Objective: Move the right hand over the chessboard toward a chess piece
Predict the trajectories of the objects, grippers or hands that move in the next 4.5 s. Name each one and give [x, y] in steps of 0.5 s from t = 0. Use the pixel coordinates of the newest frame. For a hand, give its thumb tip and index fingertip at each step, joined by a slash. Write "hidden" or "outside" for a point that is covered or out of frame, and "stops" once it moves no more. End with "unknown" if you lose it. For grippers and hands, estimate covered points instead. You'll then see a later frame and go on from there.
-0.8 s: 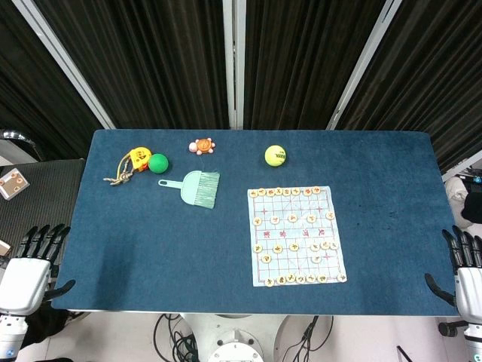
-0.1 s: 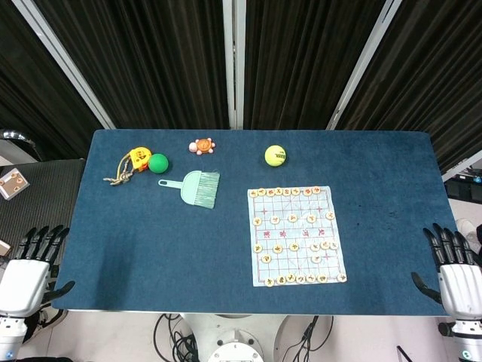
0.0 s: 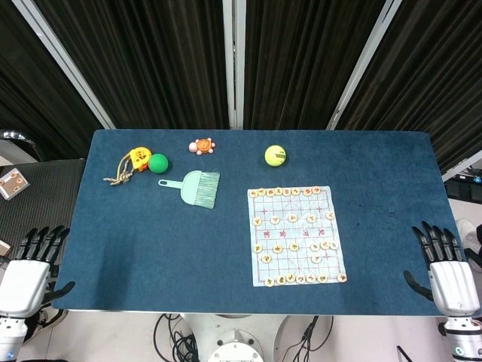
left robot hand: [74, 283]/[69, 229] [71, 286]/[65, 232] [67, 287]/[60, 233] [64, 288]/[55, 234] [62, 289]/[52, 235] [61, 289]/[51, 235] [60, 289]/[50, 236] [58, 289]/[46, 236] stops
right robot hand: [405, 271]/[413, 227] [343, 270]/[331, 231] [301, 268]/[287, 239] [274, 264]/[260, 246] [270, 261]/[259, 249] [270, 262]/[259, 249] [270, 258]/[260, 245] [270, 254]/[260, 240] [272, 252]/[260, 235] [281, 248]/[264, 222]

